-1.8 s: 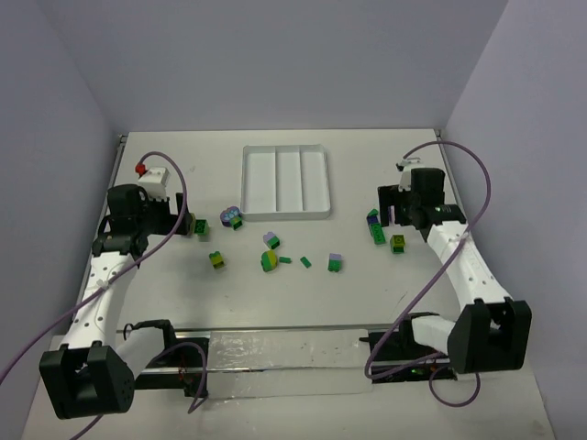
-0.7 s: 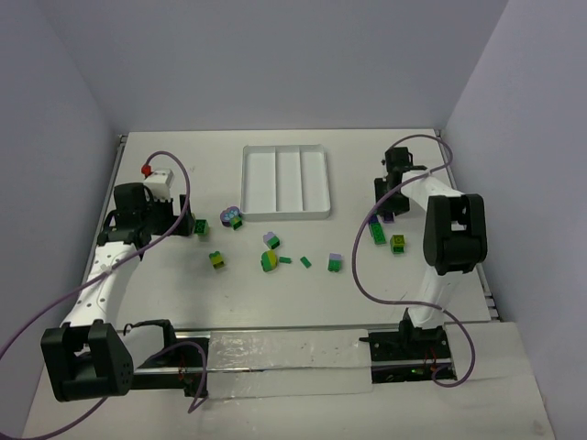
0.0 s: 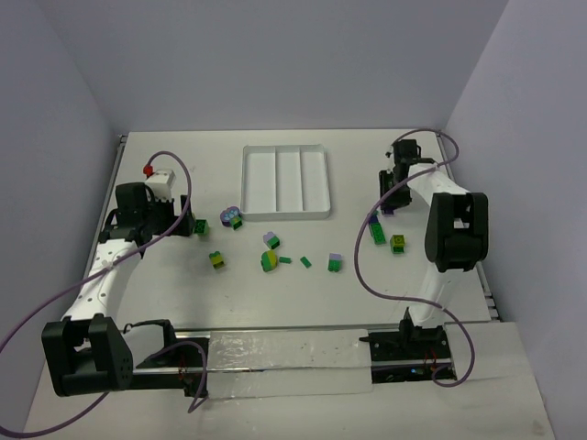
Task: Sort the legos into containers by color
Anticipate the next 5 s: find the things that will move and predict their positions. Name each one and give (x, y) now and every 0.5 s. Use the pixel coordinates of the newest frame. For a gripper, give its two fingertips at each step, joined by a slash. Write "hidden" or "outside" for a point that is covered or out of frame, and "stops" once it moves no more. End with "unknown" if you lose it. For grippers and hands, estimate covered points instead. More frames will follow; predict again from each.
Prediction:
dark purple rectangular brick: (388, 209) (332, 165) (322, 164) (313, 164) (311, 170) stops
long lime brick: (188, 225) (188, 225) (188, 225) (188, 225) (188, 225) (185, 222) (183, 216) (218, 189) (242, 175) (248, 179) (243, 175)
purple piece with orange print: hidden hidden hidden hidden hidden hidden (187, 215) (225, 190) (251, 177) (256, 180) (260, 181)
robot's left gripper: (166, 220)/(194, 223) (170, 217)/(198, 220) (170, 215)/(198, 218) (166, 223)/(192, 223) (169, 224)/(190, 225) (174, 221)/(189, 221) (181, 210)/(190, 210) (214, 166)/(218, 168) (247, 171)/(247, 174) (248, 174)/(249, 176) (252, 177)/(252, 179)
robot's right gripper: (382, 208)/(392, 208) (332, 168)/(342, 166) (310, 169)/(319, 167) (305, 163)/(320, 161) (296, 167)/(318, 163) (293, 161)/(318, 156) (290, 171)/(314, 166) (272, 170)/(286, 165) (262, 175)/(266, 169) (259, 181)/(258, 174) (256, 182)/(256, 180)

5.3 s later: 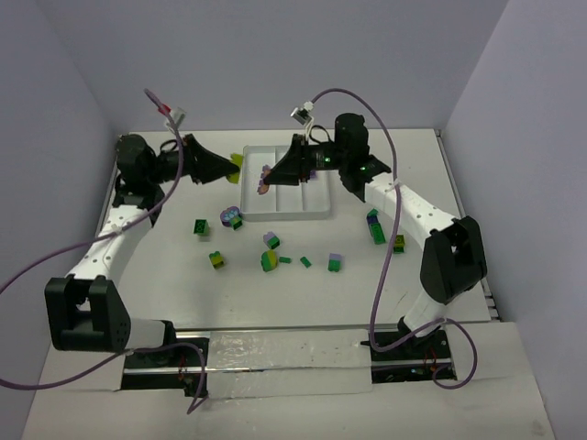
long lime brick: (235, 168) (236, 154) (242, 149) (249, 149) (251, 144) (251, 151) (255, 161) stops
purple piece with orange print: (264, 180) (298, 165) (316, 160) (316, 159) (314, 159) (314, 159) (314, 159) (314, 159) (314, 159) (314, 159) hidden
green square brick: (201, 226) (201, 226) (201, 226) (201, 226) (201, 226) (201, 226) (201, 226) (201, 226) (200, 226) (202, 219) (234, 194)
small rounded lime brick: (203, 231) (203, 231) (203, 231) (203, 231) (203, 231) (203, 231) (203, 231) (203, 231) (201, 231) (206, 222) (241, 196)
robot's left gripper: (236, 164)/(238, 166) (222, 146)/(229, 147) (238, 151)/(247, 151) (244, 148)/(252, 148) (247, 144)/(255, 144) (247, 150)/(256, 150) (229, 148)/(251, 148) (192, 209)/(215, 209) (190, 226)/(208, 226) (194, 226)/(204, 225) (235, 193)/(239, 192)
robot's right gripper: (264, 179)/(266, 176) (294, 141)/(302, 140) (315, 160)/(324, 158) (315, 156)/(325, 154) (308, 161)/(329, 155) (302, 152)/(328, 147) (306, 154)/(333, 149) (314, 163)/(343, 158) (314, 171)/(341, 166) (309, 173)/(336, 168) (281, 192)/(298, 178)

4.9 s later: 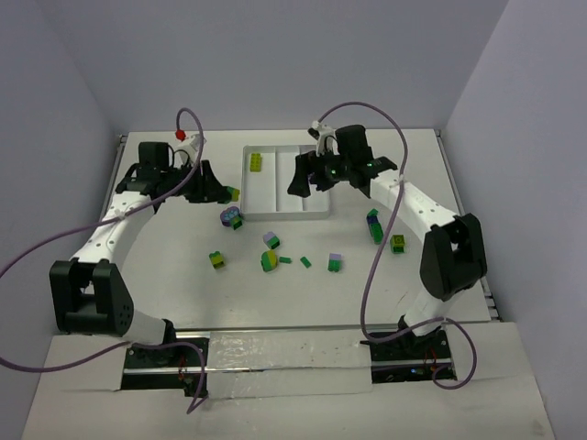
green square brick: (227, 193) (243, 195) (246, 195) (238, 193) (184, 164) (180, 164) (195, 164) (215, 160) (261, 153) (282, 153) (292, 155)
small rounded lime brick: (235, 194) (251, 197) (253, 197) (256, 198) (265, 190) hidden hidden (264, 173) stops
robot's left gripper: (224, 196)/(231, 196) (244, 195)/(245, 193) (248, 198)/(249, 196) (247, 201)/(248, 199) (182, 165)/(187, 163) (178, 167)/(185, 166) (189, 167)/(197, 167) (209, 162)/(217, 162) (261, 154)/(269, 155) (281, 156)/(289, 158) (278, 144)/(296, 148)
robot's right gripper: (288, 191)/(308, 182) (260, 205)/(270, 180) (252, 210)/(258, 185) (253, 207)/(256, 193) (261, 192)/(266, 181) (251, 177)/(257, 169) (260, 170)/(269, 161) (260, 173)/(280, 157) (342, 137)/(372, 131) (340, 176)/(367, 169) (340, 183)/(367, 174)

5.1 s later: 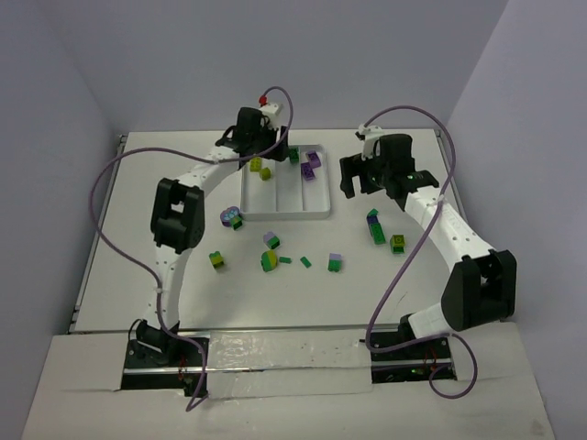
lime square brick: (217, 262) (217, 262) (217, 262) hidden hidden hidden hidden (252, 186) (259, 178) (262, 169) (263, 170)
small rounded green brick: (215, 256) (215, 256) hidden hidden hidden hidden hidden (253, 192) (261, 185) (264, 177) (265, 178)
robot's left gripper: (271, 148)/(289, 153) (206, 212)/(221, 230) (211, 246)/(205, 272) (224, 261)/(206, 279) (229, 264)/(211, 278) (226, 261)/(210, 272) (225, 256)/(216, 263) (256, 189)/(258, 199) (261, 175)/(264, 172) (262, 169)/(263, 167) (265, 170)/(265, 168)
robot's right gripper: (342, 186)/(369, 177) (342, 196)/(368, 185) (335, 203)/(360, 191) (334, 205)/(359, 193) (334, 207)/(359, 195) (334, 209)/(358, 197) (334, 209)/(358, 198) (318, 193)/(339, 182) (295, 179)/(305, 169) (274, 184)/(278, 182) (267, 179)/(267, 178)

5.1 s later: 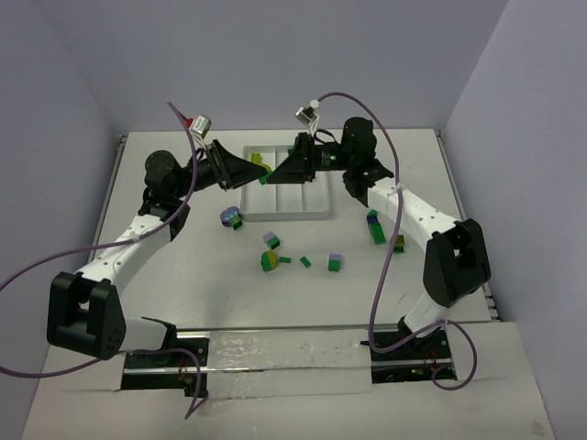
lime square brick: (263, 170) (265, 172) (250, 124) (252, 132) hidden (265, 158) stops
small rounded green brick: (265, 178) (266, 181) (270, 178) (281, 165) hidden hidden (293, 170) stops
robot's left gripper: (265, 171)/(266, 169) (266, 173)/(267, 171) (244, 113)/(248, 111) (253, 155)/(262, 155) (258, 149)/(267, 149) (261, 153)/(269, 153) (256, 150)/(274, 150) (224, 131)/(243, 131) (173, 175)/(194, 171) (171, 171)/(191, 166) (171, 170)/(191, 165)
robot's right gripper: (266, 179)/(267, 178) (264, 182)/(265, 181) (268, 196)/(272, 194) (283, 169)/(292, 166) (286, 168)/(295, 165) (283, 170)/(297, 165) (278, 170)/(299, 163) (283, 157)/(306, 149) (232, 227)/(246, 212) (232, 236)/(248, 224) (231, 234)/(247, 223)

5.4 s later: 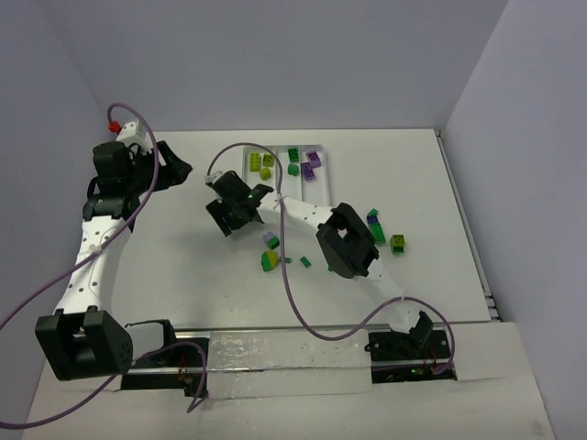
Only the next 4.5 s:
purple piece with blue flower print: hidden hidden hidden hidden (227, 205) (228, 206) (228, 208) (228, 202) (216, 176) (203, 149)
robot's left gripper: (170, 171)/(190, 166) (170, 172)/(189, 167) (155, 178)/(175, 170) (204, 202)/(213, 195) (220, 201)/(226, 195) (226, 197)/(232, 191) (228, 201)/(235, 195) (233, 201)/(235, 196) (204, 160)/(206, 157) (198, 145)/(203, 142)
robot's right gripper: (225, 230)/(241, 219) (230, 225)/(239, 218) (234, 231)/(242, 224) (227, 205)/(235, 196) (233, 213)/(240, 204) (235, 214)/(243, 205) (235, 215)/(242, 206) (239, 215)/(246, 205) (265, 212)/(272, 203) (284, 190)/(292, 185)

